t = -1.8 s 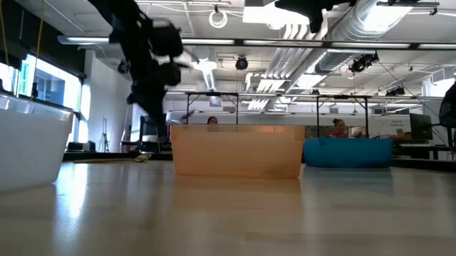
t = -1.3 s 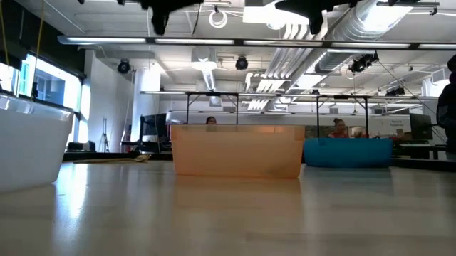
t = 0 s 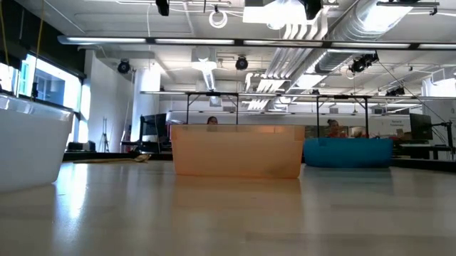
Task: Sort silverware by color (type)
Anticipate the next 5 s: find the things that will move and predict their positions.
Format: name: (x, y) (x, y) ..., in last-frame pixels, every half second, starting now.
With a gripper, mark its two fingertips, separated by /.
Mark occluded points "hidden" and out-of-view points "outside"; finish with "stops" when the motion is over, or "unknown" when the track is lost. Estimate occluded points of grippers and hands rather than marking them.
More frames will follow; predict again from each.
metal spoon: (205, 1) (222, 2) (236, 3) (236, 3) (257, 4) (284, 5) (294, 6) (293, 6) (272, 41) (236, 99) (245, 136)
robot's left gripper: outside outside outside outside (207, 5)/outside outside outside outside outside outside outside
robot's right gripper: outside outside outside outside outside (281, 3)/(281, 3) outside outside (253, 8)/(253, 8) (226, 100)/(226, 100) (228, 140)/(228, 140)

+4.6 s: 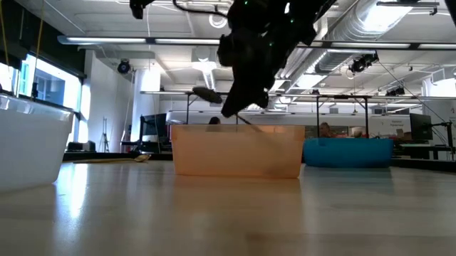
metal spoon: (229, 111) (249, 142) (263, 163) (268, 168) stops
orange plastic bin: (238, 151) (244, 151) stops
robot's right gripper: (225, 112)/(225, 112) (229, 142)/(229, 142) (230, 143)/(231, 144) (229, 105)/(230, 112) (293, 62)/(291, 72) (293, 3)/(291, 17) outside outside outside outside outside/(306, 14)

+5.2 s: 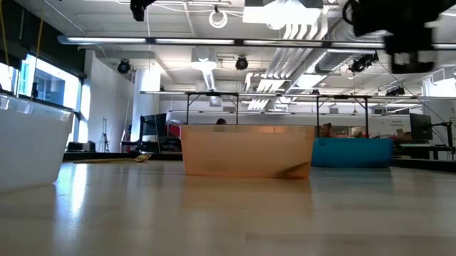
dark metal utensil: hidden hidden hidden hidden hidden hidden hidden hidden (298, 49) (255, 14) (253, 8)
robot's right gripper: (380, 27)/(383, 51) outside outside outside outside outside outside outside (281, 37)/(281, 37) outside outside

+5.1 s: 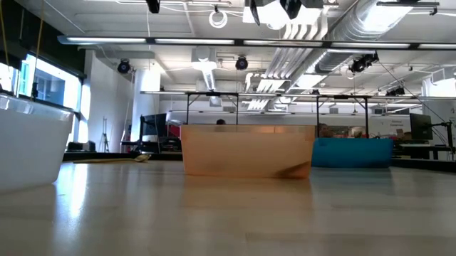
dark metal utensil: (254, 8) (245, 44) (268, 137) (274, 166) (263, 167) (255, 167) (251, 167) stops
robot's right gripper: outside (239, 23)/(239, 23) (250, 125)/(250, 125) (256, 159)/(256, 159) (253, 159)/(254, 160) (251, 152)/(255, 157) (265, 104)/(265, 111) (280, 27)/(281, 40) outside stops

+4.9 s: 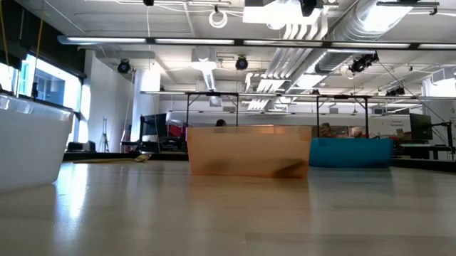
robot's right gripper: outside (292, 2)/(291, 20) outside outside outside outside outside outside outside outside outside

